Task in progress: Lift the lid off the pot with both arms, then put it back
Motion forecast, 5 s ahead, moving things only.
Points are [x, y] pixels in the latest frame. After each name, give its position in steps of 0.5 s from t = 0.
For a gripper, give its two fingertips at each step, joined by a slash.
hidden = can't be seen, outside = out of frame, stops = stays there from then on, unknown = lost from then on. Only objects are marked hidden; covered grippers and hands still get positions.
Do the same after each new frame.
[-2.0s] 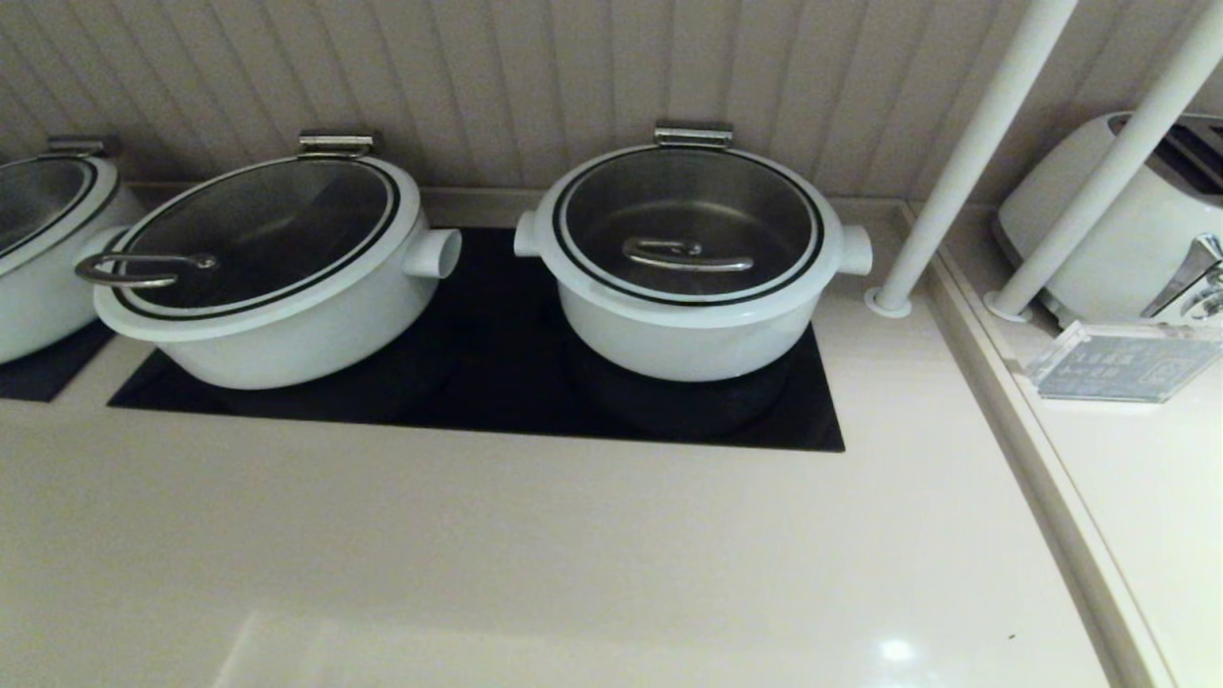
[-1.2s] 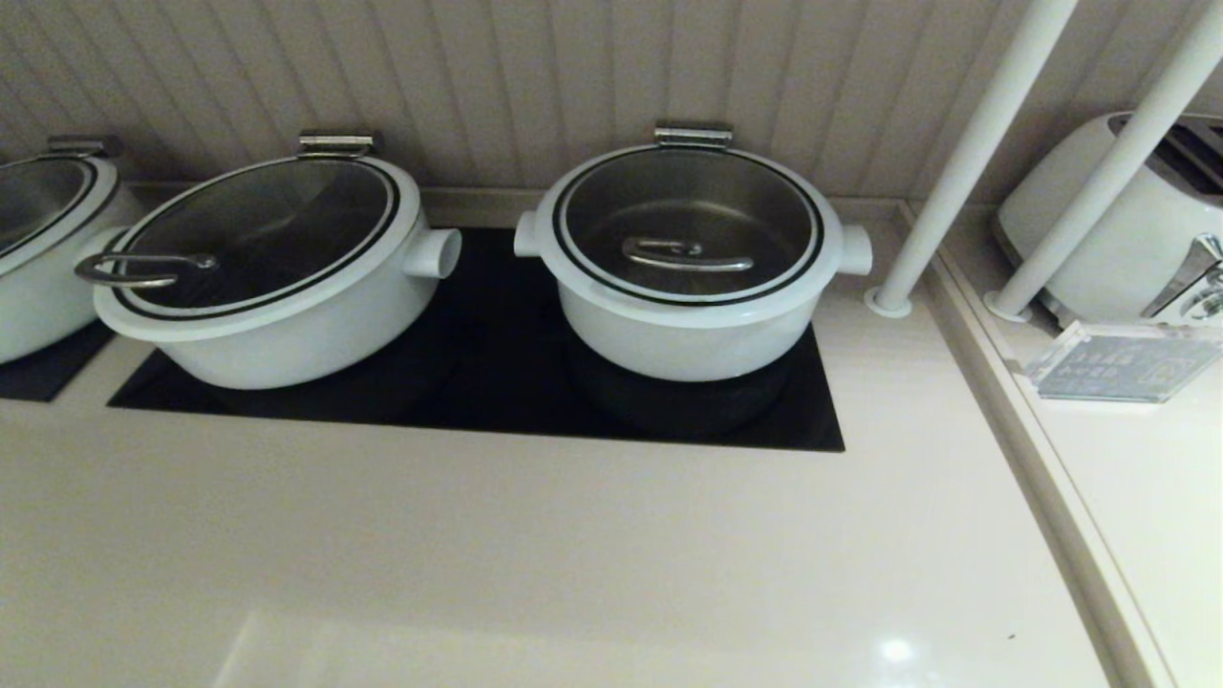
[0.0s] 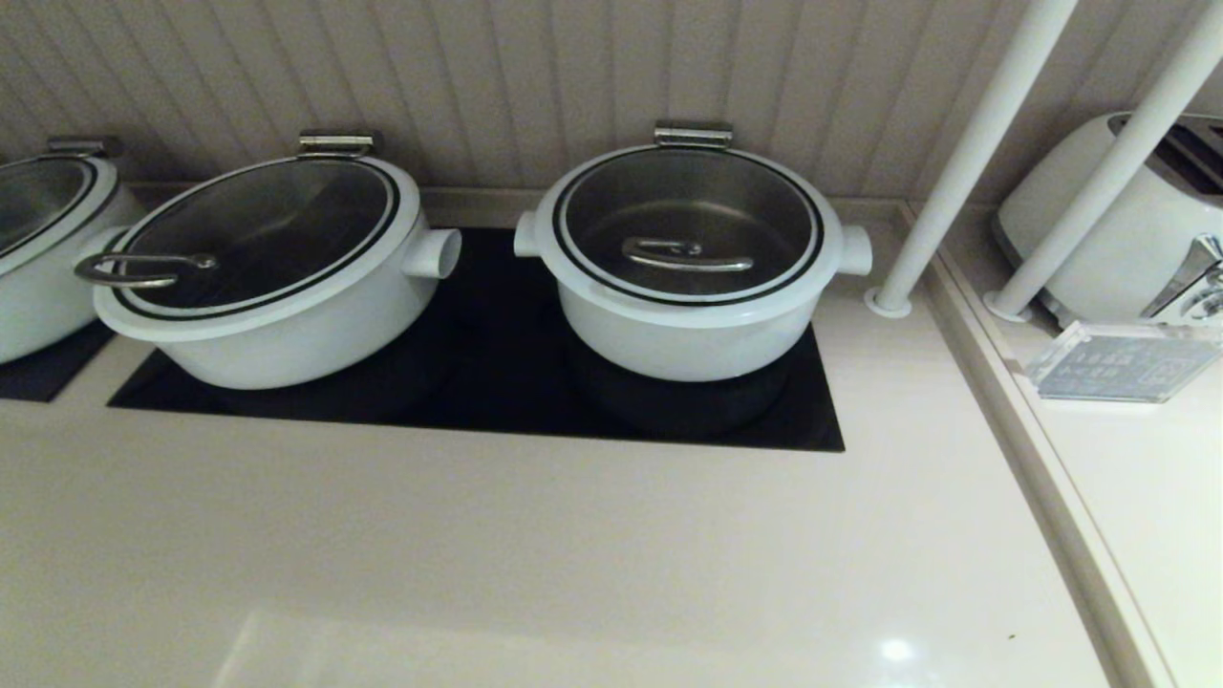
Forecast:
robot's right gripper: outside outside outside outside outside [1080, 395]/[1081, 391] [856, 338]/[858, 335] [758, 305]/[760, 302] [693, 293]/[695, 291] [686, 288]/[689, 286] [679, 267]/[682, 266]

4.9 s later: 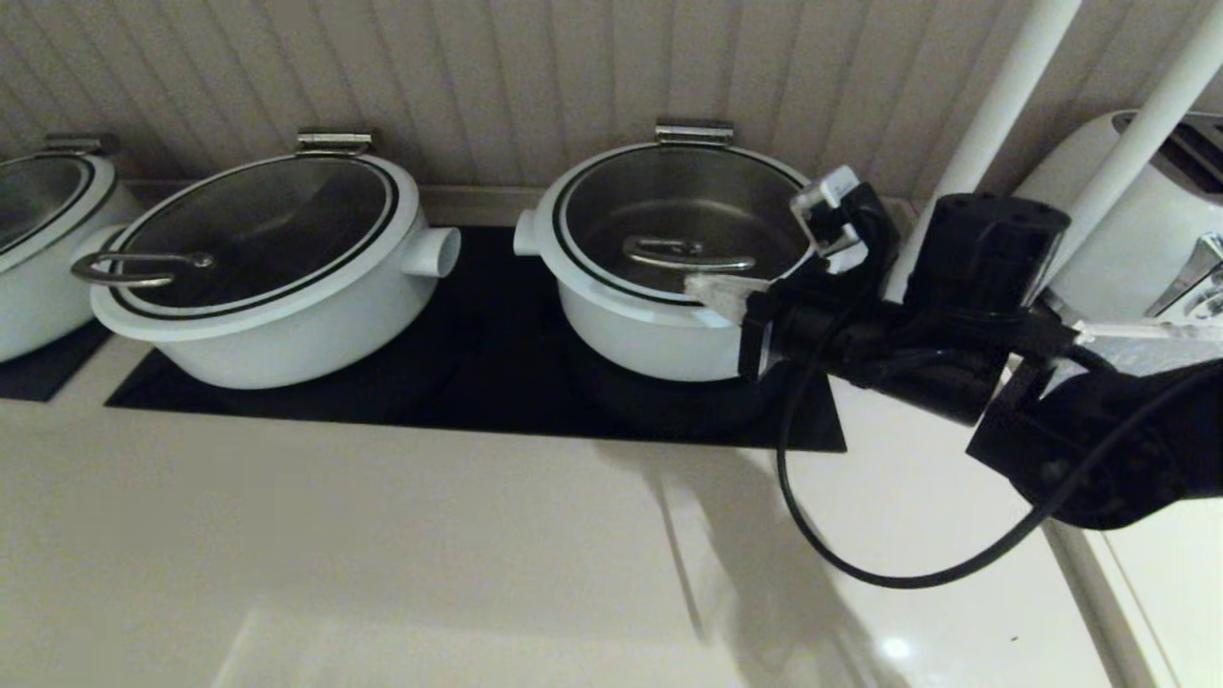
glass pot lid with white rim: [690, 229] [690, 226] [690, 222] [690, 219] [690, 217] [691, 213] stops
robot's left gripper: outside outside outside outside outside [106, 464]/[111, 467] [322, 333]/[325, 336] [438, 287]/[441, 289] [567, 310]/[570, 312] [609, 331]/[612, 333] [629, 296]/[631, 297]
robot's right gripper: [681, 276]/[684, 274] [675, 245]/[678, 243] [680, 235]/[683, 233] [685, 225]/[688, 224] [685, 224]/[689, 222] [685, 222]/[689, 220] [682, 187]/[685, 186] [677, 186]/[680, 185] [680, 180]/[683, 179] stops

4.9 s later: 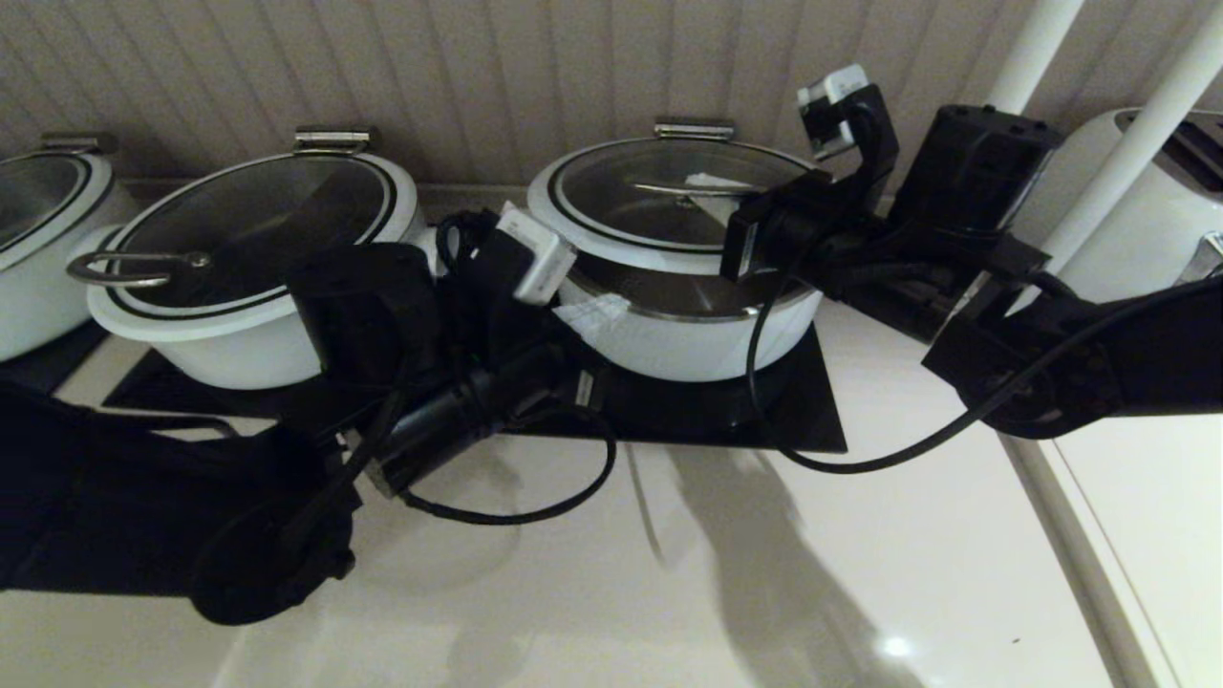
robot's left gripper: [626, 299]/[629, 301] [623, 271]/[626, 272] [619, 251]/[622, 253] [621, 241]/[624, 243] stops
robot's right gripper: [682, 173]/[685, 171] [683, 168]/[686, 167] [684, 169]/[687, 167] [690, 175]/[693, 174] [703, 189]/[706, 187] [729, 219]/[732, 217] [788, 239]/[791, 237] [834, 331]/[836, 329] [814, 322]/[817, 321] [801, 316]/[804, 315] [790, 268]/[793, 267]

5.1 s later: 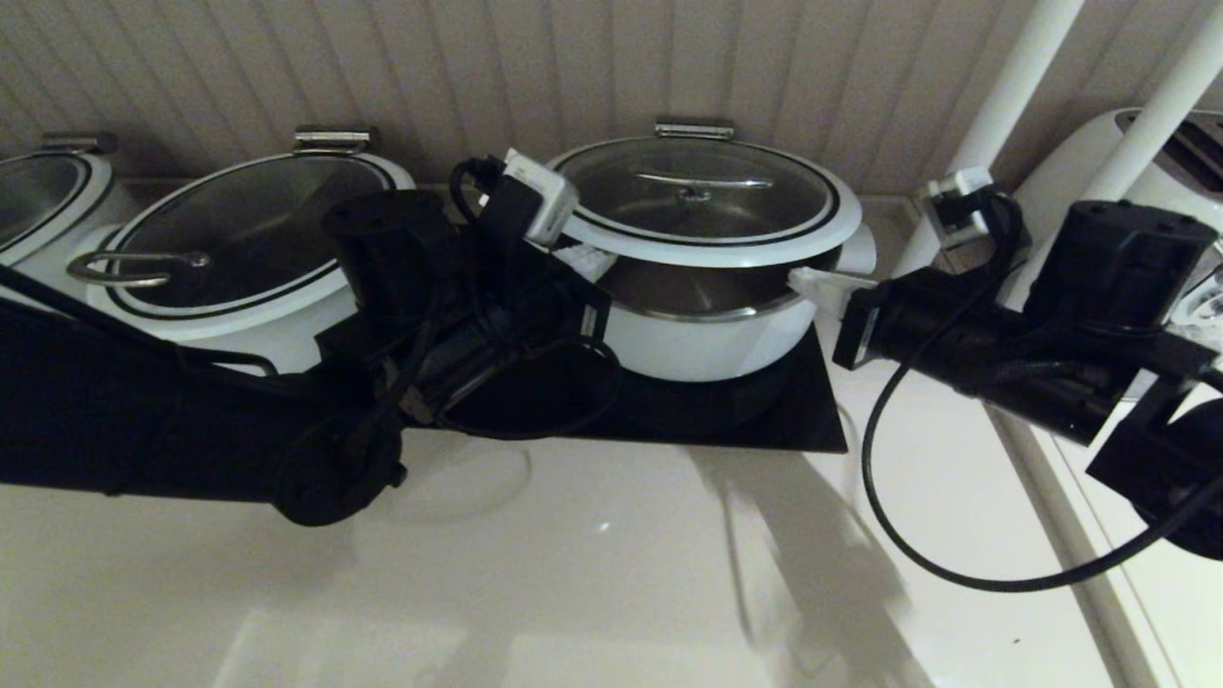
robot's left gripper: [619, 237]/[621, 239] [618, 235]/[621, 237] [617, 234]/[620, 236] [617, 234]/[620, 235] [617, 233]/[620, 235] [611, 260]/[614, 262] [595, 286]/[598, 288] [525, 323]/[528, 325] [429, 399]/[432, 401] [343, 500]/[346, 501] [240, 551]/[244, 552]
robot's right gripper: [785, 269]/[788, 268] [780, 253]/[782, 252] [778, 254]/[781, 253] [774, 249]/[777, 249] [773, 235]/[776, 235] [772, 227]/[775, 226] [773, 220]/[776, 219] [774, 213]/[777, 213] [780, 203]/[783, 202] stops

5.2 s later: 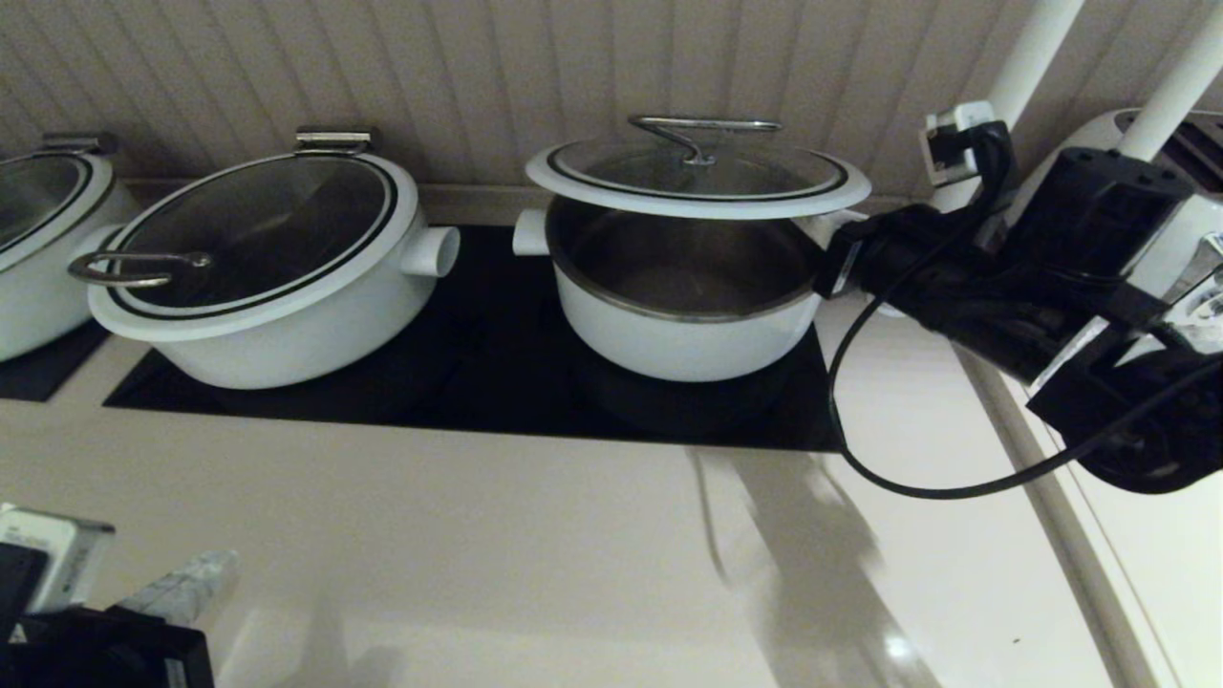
glass pot lid with white rim: [697, 176] [699, 170] [699, 169] [699, 169] [699, 168] [700, 155] [701, 141] [702, 126] [704, 110] [708, 96] [710, 86]
robot's left gripper: [225, 554]/[229, 554] [183, 633]/[188, 634] outside outside outside outside outside stops
robot's right gripper: [785, 194]/[788, 193] [789, 187]/[792, 186] [789, 188]/[792, 187] [789, 187]/[792, 186] [791, 185]/[794, 184] [797, 176]/[800, 176] [804, 146]/[807, 145] [806, 126]/[809, 125] [808, 104]/[811, 104] [810, 88]/[813, 87] [819, 72]/[822, 72]

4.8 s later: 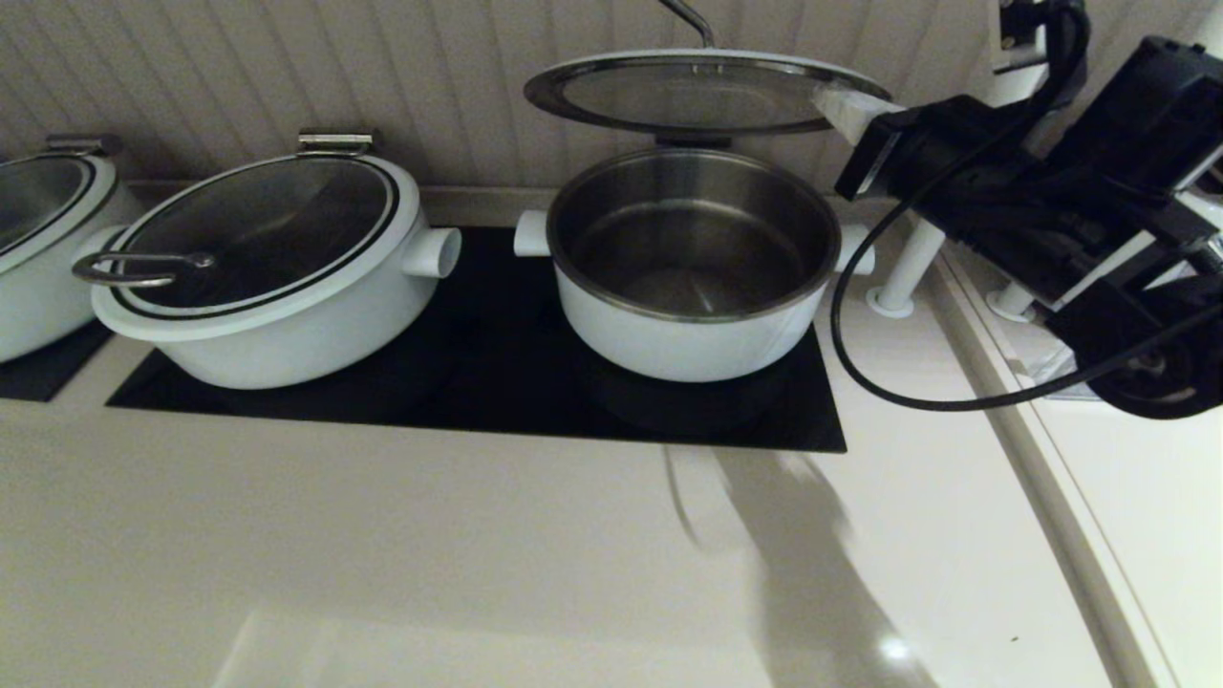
glass pot lid with white rim: [709, 90] [711, 79] [711, 63] [713, 42] [715, 23] [716, 12] [717, 8] [717, 11] [713, 21] stops
robot's right gripper: [816, 77]/[819, 76] [825, 55]/[828, 54] [835, 28]/[838, 27] outside outside outside outside outside outside [876, 25]/[879, 25] [884, 48]/[887, 48]

